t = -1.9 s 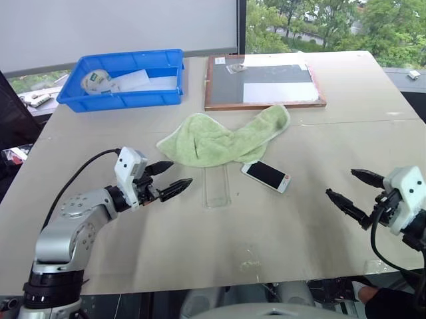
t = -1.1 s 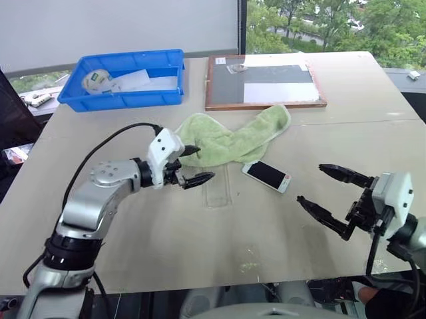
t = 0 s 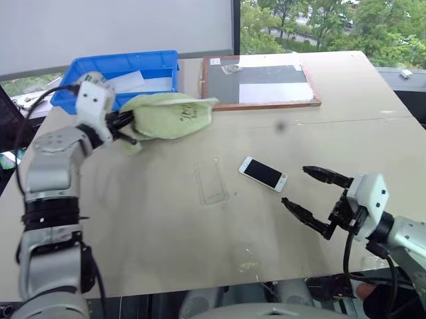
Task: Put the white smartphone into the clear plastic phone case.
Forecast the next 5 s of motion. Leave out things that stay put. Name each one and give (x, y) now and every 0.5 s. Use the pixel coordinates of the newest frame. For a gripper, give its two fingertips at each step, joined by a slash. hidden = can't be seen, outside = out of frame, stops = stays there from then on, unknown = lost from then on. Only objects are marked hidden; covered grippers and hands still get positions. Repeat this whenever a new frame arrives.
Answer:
green towel: (162, 119) (146, 133) (141, 137) (138, 138) (137, 138) (137, 138) (141, 138) (138, 138) stops
clear plastic phone case: (212, 182) (212, 182) (207, 181) (198, 180) (204, 188) stops
white smartphone: (263, 174) (263, 174) (262, 173) (258, 172) (258, 172) (258, 172) (263, 167) (286, 161) (285, 161) (278, 163) (271, 166)
left gripper: (138, 114)/(138, 118) (153, 141)/(163, 160) (181, 167)/(186, 185) (198, 186)/(199, 192) (215, 197)/(216, 201) (216, 185)/(222, 203) (213, 176)/(223, 196) (211, 163)/(222, 180) (207, 163)/(219, 180) (203, 167)/(215, 184) (200, 170)/(213, 186)
right gripper: (302, 168)/(282, 199) (294, 175)/(277, 207) (295, 181)/(277, 213) (299, 186)/(277, 217) (293, 175)/(273, 199) (282, 170)/(265, 189) (282, 167)/(268, 183) (298, 158)/(284, 172) (297, 161)/(282, 174) (291, 166)/(274, 179) (284, 171)/(268, 187)

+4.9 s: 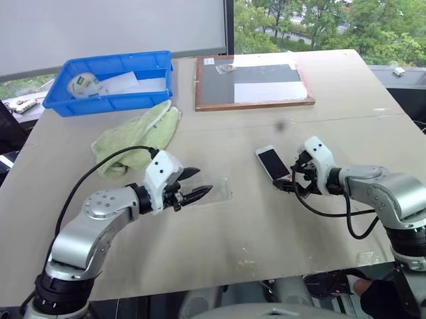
green towel: (136, 138) (136, 138) (134, 139) (131, 140) (130, 140) (128, 141) (126, 143) stops
clear plastic phone case: (205, 191) (205, 191) (204, 192) (203, 193) (202, 193) (200, 193) (197, 194) stops
white smartphone: (274, 165) (258, 169) (257, 169) (256, 169) (254, 169) (248, 171) (244, 173) stops
left gripper: (200, 170)/(213, 186) (201, 169)/(214, 185) (197, 170)/(210, 186) (194, 171)/(208, 186) (192, 174)/(207, 188) (194, 173)/(209, 188) (192, 177)/(206, 192) (176, 182)/(189, 203) (154, 184)/(168, 212) (157, 195)/(171, 219) (162, 199)/(176, 223)
right gripper: (290, 167)/(273, 182) (261, 186)/(249, 205) (263, 154)/(254, 175) (265, 127)/(253, 147) (267, 128)/(257, 144) (270, 127)/(261, 147) (259, 144)/(252, 167) (248, 159)/(244, 183) (243, 161)/(241, 184) (231, 165)/(230, 177) (240, 157)/(235, 180)

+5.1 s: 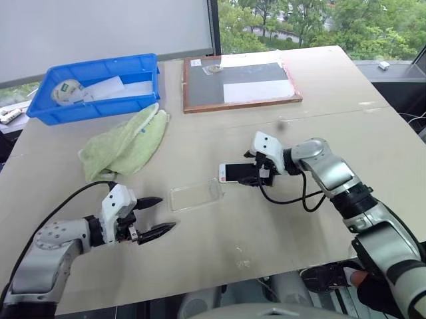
green towel: (124, 143) (126, 142) (127, 142) (128, 142) stops
clear plastic phone case: (196, 195) (197, 194) (198, 194) (199, 195) (218, 193) (232, 192) (236, 195) stops
white smartphone: (242, 172) (243, 172) (245, 172) (247, 174) (238, 179) (243, 182) (240, 187) (243, 190) stops
left gripper: (163, 199)/(176, 223) (165, 198)/(178, 221) (166, 196)/(180, 219) (169, 194)/(182, 218) (191, 190)/(202, 214) (206, 187)/(216, 212) (203, 189)/(214, 215) (197, 182)/(208, 209) (197, 184)/(208, 211) (197, 189)/(207, 212) (202, 195)/(207, 208)
right gripper: (244, 155)/(238, 181) (244, 157)/(240, 181) (245, 160)/(241, 182) (247, 164)/(244, 185) (238, 167)/(235, 190) (241, 170)/(241, 193) (238, 175)/(240, 199) (240, 177)/(243, 202) (241, 174)/(245, 203) (247, 170)/(249, 195) (258, 171)/(259, 184)

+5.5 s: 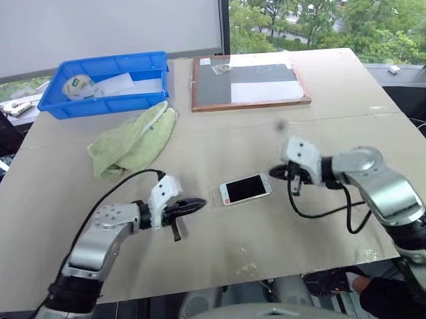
green towel: (132, 141) (136, 140) (139, 138) (135, 140) (131, 141) (131, 142) (131, 142) (131, 142) (131, 142) (133, 145) (139, 149)
clear plastic phone case: (237, 192) (239, 189) (245, 184) (247, 181) (246, 181) (246, 181) (246, 181) (246, 181) (246, 181) (245, 182) (247, 185)
white smartphone: (246, 189) (241, 187) (246, 183) (248, 180) (247, 180) (247, 180) (247, 179) (247, 179) (246, 179) (246, 181) (247, 184)
left gripper: (206, 201)/(206, 203) (214, 196)/(214, 198) (222, 182)/(222, 185) (223, 176)/(223, 179) (222, 180)/(222, 182) (221, 181)/(221, 184) (224, 180)/(224, 182) (234, 179)/(234, 181) (243, 177)/(243, 180) (241, 179)/(241, 181) (238, 183)/(238, 185)
right gripper: (269, 171)/(269, 174) (268, 179)/(268, 182) (269, 185)/(269, 187) (268, 180)/(268, 182) (247, 177)/(247, 179) (255, 178)/(255, 181) (270, 182)/(270, 184) (268, 177)/(268, 180) (266, 173)/(266, 175) (261, 178)/(261, 181) (261, 180)/(261, 183)

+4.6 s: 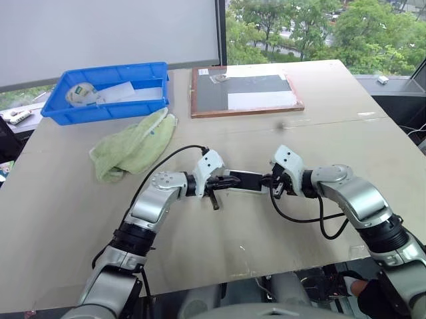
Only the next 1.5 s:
green towel: (133, 146) (140, 150) (137, 148) (136, 145)
left gripper: (240, 179)/(240, 182) (238, 183)/(238, 186) (237, 178)/(237, 181) (232, 163)/(234, 167)
right gripper: (260, 179)/(260, 181) (261, 181)/(261, 183) (266, 181)/(264, 186) (284, 177)/(274, 189)

